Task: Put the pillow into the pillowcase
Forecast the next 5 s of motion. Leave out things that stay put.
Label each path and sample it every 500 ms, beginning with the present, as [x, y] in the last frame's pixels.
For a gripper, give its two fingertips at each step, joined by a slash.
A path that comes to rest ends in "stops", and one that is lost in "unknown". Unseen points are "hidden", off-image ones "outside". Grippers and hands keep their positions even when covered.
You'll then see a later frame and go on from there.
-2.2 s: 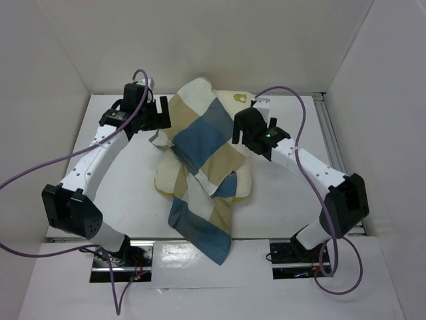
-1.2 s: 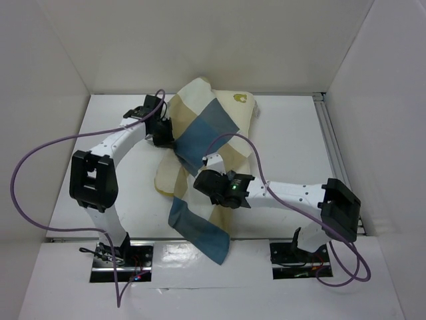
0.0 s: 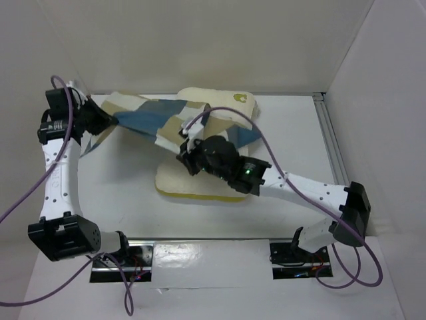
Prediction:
cream pillow with yellow edge: [209, 145] [209, 145] [209, 145] [202, 147] [208, 142] [219, 146] [238, 155] [238, 155] [246, 154] [257, 152] [261, 152]
blue, tan and white checked pillowcase: [170, 123] [164, 154] [162, 157] [157, 155] [173, 160] [173, 163] [172, 164] [168, 163] [167, 159] [167, 154] [165, 154]
robot's left gripper: [115, 119]/[115, 119] [116, 124]/[130, 116] [170, 149]/[188, 150] [166, 145]/[166, 145] [169, 142]/[169, 142] [169, 147]/[175, 144] [115, 155]/[133, 144] [111, 169]/[127, 160] [110, 155]/[110, 155] [88, 132]/[88, 132] [106, 134]/[124, 124]
robot's right gripper: [177, 156]/[177, 156] [203, 151]/[226, 144] [248, 156]/[266, 163] [232, 178]/[232, 178] [258, 158]/[258, 158] [266, 160]/[266, 160] [286, 165]/[286, 165] [286, 165]/[286, 165] [286, 164]/[286, 164] [305, 156]/[305, 156] [269, 129]/[290, 137]

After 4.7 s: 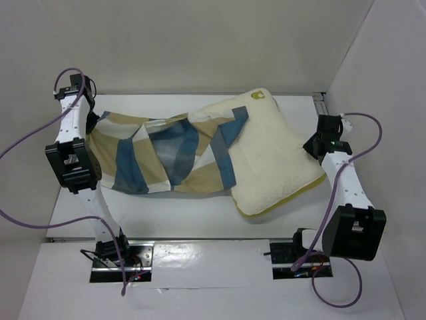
cream pillow with yellow edge: [261, 152] [261, 152] [261, 152] [264, 153] [285, 157] [282, 160] [286, 158] [288, 157] [279, 155] [269, 146] [254, 154]
blue, tan and white checked pillowcase: [166, 153] [163, 154] [158, 154] [158, 153] [162, 150] [162, 151] [170, 145] [171, 140] [162, 143] stops
robot's left gripper: [87, 133]/[87, 133] [129, 132]/[148, 125] [151, 143]/[167, 140] [132, 130]/[132, 130] [127, 124]/[127, 124] [130, 125]/[130, 125] [135, 125]/[135, 125] [134, 120]/[134, 120] [133, 105]/[133, 105] [135, 110]/[135, 110] [142, 130]/[148, 128]
robot's right gripper: [308, 147]/[312, 151] [251, 133]/[274, 137] [232, 156]/[254, 156] [242, 162]/[243, 162] [273, 162]/[273, 162] [227, 137]/[249, 137] [252, 133]/[252, 133] [254, 130]/[274, 134] [252, 150]/[252, 150] [242, 124]/[242, 124] [211, 191]/[229, 179]

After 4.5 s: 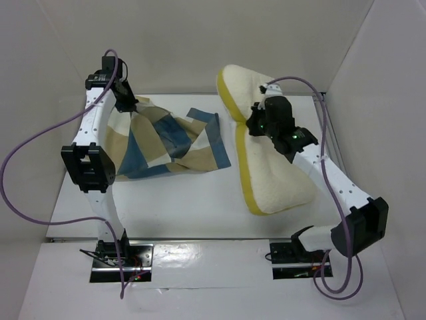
cream pillow with yellow edge: [270, 145] [254, 154] [247, 156] [257, 147] [254, 145] [239, 138] [225, 130] [216, 126] [210, 123] [197, 120] [200, 120]
blue, tan and white checked pillowcase: [161, 141] [162, 142] [162, 141] [159, 140] [156, 139] [148, 131] [141, 123] [136, 118] [134, 118] [124, 119] [125, 119]
robot's left gripper: [135, 110]/[135, 110] [142, 128]/[146, 127] [148, 128]/[163, 126] [182, 140]/[198, 141] [200, 146]/[200, 146] [203, 118]/[203, 118] [176, 155]/[187, 154] [149, 187]/[160, 181] [152, 164]/[162, 158] [143, 164]/[153, 157] [150, 155]/[159, 150]
robot's right gripper: [247, 123]/[247, 123] [209, 191]/[226, 180] [247, 162]/[270, 164] [266, 160]/[289, 169] [282, 171]/[282, 171] [298, 121]/[298, 121] [250, 148]/[270, 154] [203, 158]/[225, 153] [268, 149]/[288, 158] [206, 134]/[228, 133] [259, 143]/[280, 149]

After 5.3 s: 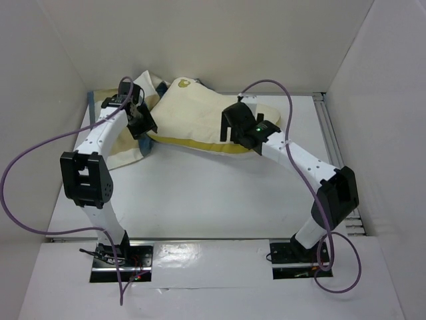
cream pillow with yellow edge: [211, 119] [210, 123] [211, 123] [220, 127] [246, 150] [245, 150] [250, 149] [276, 131] [283, 133] stops
blue, tan and white checked pillowcase: [135, 119] [135, 119] [135, 120] [137, 124] [158, 147] [157, 146] [157, 146] [160, 145] [159, 145] stops
robot's left gripper: [146, 138]/[156, 132] [148, 141]/[158, 136] [142, 139]/[152, 133] [134, 139]/[144, 133] [136, 150]/[146, 145] [157, 154]/[167, 151] [150, 175]/[160, 171] [166, 158]/[176, 155] [202, 148]/[213, 146] [203, 149]/[211, 147] [212, 149]/[212, 149]
robot's right gripper: [228, 134]/[251, 135] [259, 150]/[282, 154] [198, 135]/[220, 131] [220, 148]/[220, 148] [236, 173]/[258, 170] [198, 141]/[220, 137] [209, 150]/[209, 150] [253, 114]/[253, 114] [263, 118]/[263, 118] stops

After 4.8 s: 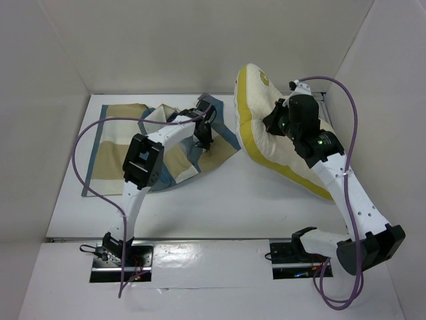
cream pillow with yellow edge: [285, 134] [286, 135] [284, 137] [282, 140] [274, 147] [254, 171] [251, 183] [247, 177] [240, 166] [239, 151] [237, 151]
blue, tan and white checked pillowcase: [158, 145] [157, 152] [161, 160] [166, 169] [165, 170] [166, 171] [166, 171] [168, 171] [168, 167] [161, 162] [159, 164]
robot's left gripper: [208, 149]/[208, 149] [217, 161]/[217, 161] [197, 179]/[210, 184] [165, 160]/[184, 159] [168, 161]/[168, 161] [171, 153]/[171, 153] [167, 161]/[167, 161] [169, 162]/[169, 162] [174, 165]/[174, 165] [174, 167]/[174, 167] [173, 170]/[173, 170]
robot's right gripper: [266, 119]/[266, 119] [268, 119]/[268, 119] [271, 119]/[271, 119] [259, 125]/[259, 125] [252, 133]/[252, 133] [208, 181]/[208, 181] [218, 192]/[218, 192] [215, 190]/[215, 190] [200, 165]/[200, 165] [192, 168]/[206, 162] [200, 188]/[219, 176]

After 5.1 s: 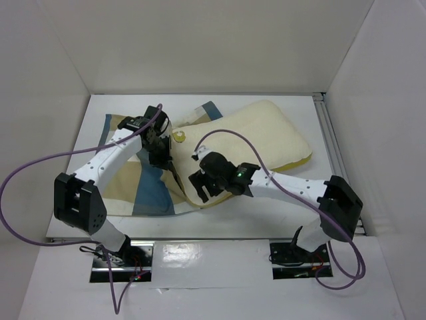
cream pillow with yellow edge: [236, 151] [235, 147] [223, 140] [222, 139] [217, 135] stops
blue, tan and white checked pillowcase: [158, 164] [158, 163] [147, 159] [142, 157] [133, 151] [130, 149] stops
robot's left gripper: [172, 170]/[172, 170] [172, 169]/[172, 169] [175, 162]/[175, 162] [165, 167]/[176, 165] [153, 189]/[164, 185] [160, 182]/[167, 179] [159, 177]/[161, 176] [158, 176]/[158, 176] [152, 178]/[162, 174] [154, 175]/[154, 175] [149, 176]/[158, 172]
robot's right gripper: [200, 194]/[214, 183] [201, 174]/[201, 174] [186, 171]/[186, 171] [181, 167]/[181, 167] [178, 160]/[178, 160] [177, 158]/[177, 158] stops

